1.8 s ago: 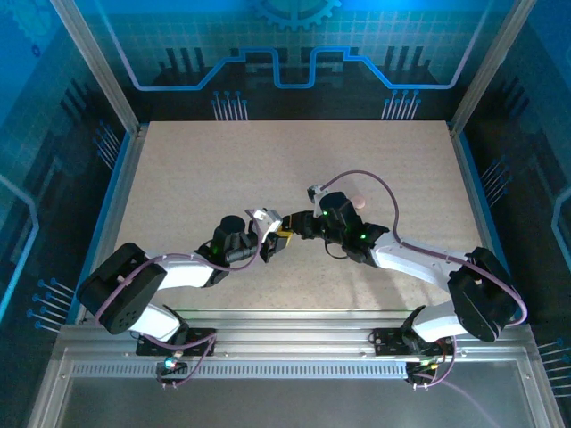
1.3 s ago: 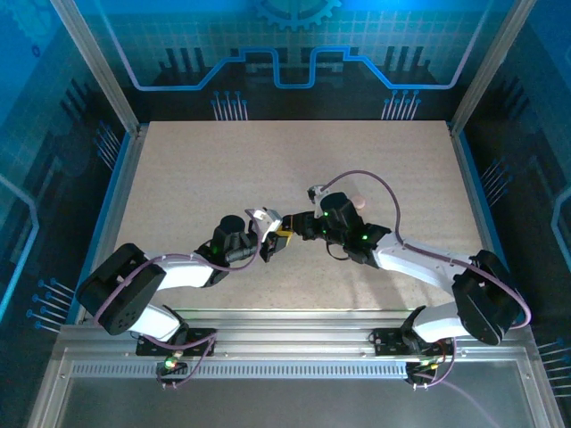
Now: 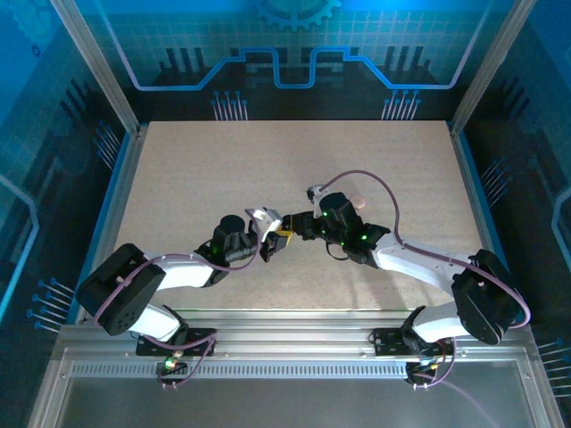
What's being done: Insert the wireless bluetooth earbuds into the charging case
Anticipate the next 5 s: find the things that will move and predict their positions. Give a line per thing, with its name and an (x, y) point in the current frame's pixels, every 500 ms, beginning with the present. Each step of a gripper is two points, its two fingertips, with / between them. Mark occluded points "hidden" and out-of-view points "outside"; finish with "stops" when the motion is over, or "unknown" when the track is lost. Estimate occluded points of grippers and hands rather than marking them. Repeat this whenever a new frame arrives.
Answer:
black earbud charging case: (288, 224) (288, 223) (288, 222) (288, 221) (291, 223) (294, 227) (295, 229) (296, 230) (297, 232) stops
robot's right gripper: (293, 218)/(298, 217) (292, 221)/(297, 220) (289, 221)/(300, 218) (295, 224)/(309, 219) (298, 228)/(313, 221) (307, 234)/(324, 219) (313, 242)/(327, 217) (313, 250)/(323, 221) (305, 249)/(310, 222) (299, 247)/(300, 226) (311, 248)/(311, 229)

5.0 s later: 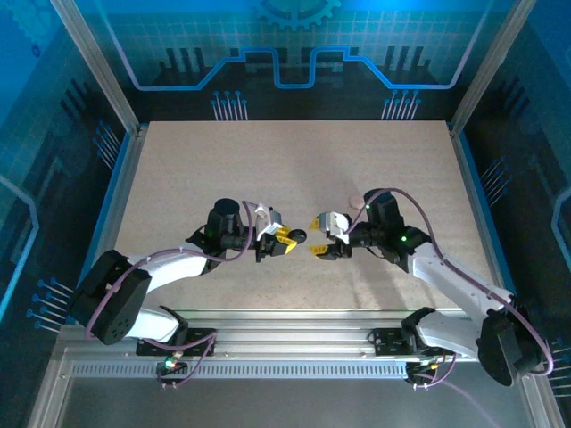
black earbud charging case: (297, 236) (297, 236) (297, 236) (302, 228) (311, 213) (321, 206) (331, 203) (335, 204) stops
robot's left gripper: (294, 238)/(295, 242) (295, 237)/(296, 241) (295, 238)/(296, 242) (294, 232)/(296, 246) (274, 209)/(288, 225) (251, 203)/(270, 213) (246, 201)/(267, 210) (246, 201)/(266, 210) (235, 194)/(259, 202) (175, 187)/(209, 185) (182, 206)/(214, 205)
robot's right gripper: (310, 248)/(310, 229) (306, 245)/(305, 228) (301, 239)/(300, 233) (301, 238)/(301, 233) (307, 220)/(308, 217) (328, 204)/(330, 203) (332, 202)/(335, 201) (332, 202)/(342, 201) (333, 196)/(343, 194) (365, 197)/(394, 191) (376, 213)/(406, 207)

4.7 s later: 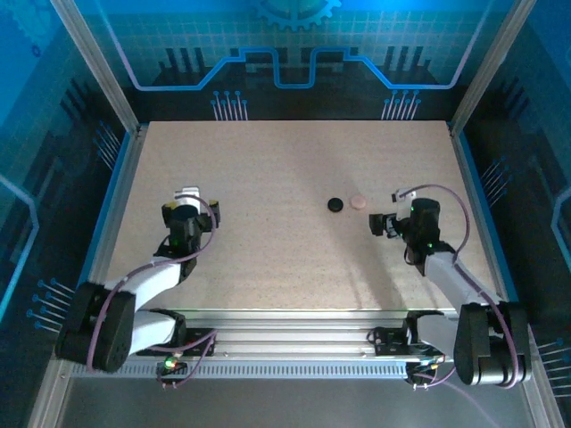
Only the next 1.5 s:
robot's right gripper: (375, 215)/(406, 210) (372, 207)/(402, 200) (363, 205)/(392, 197) (364, 204)/(392, 197)

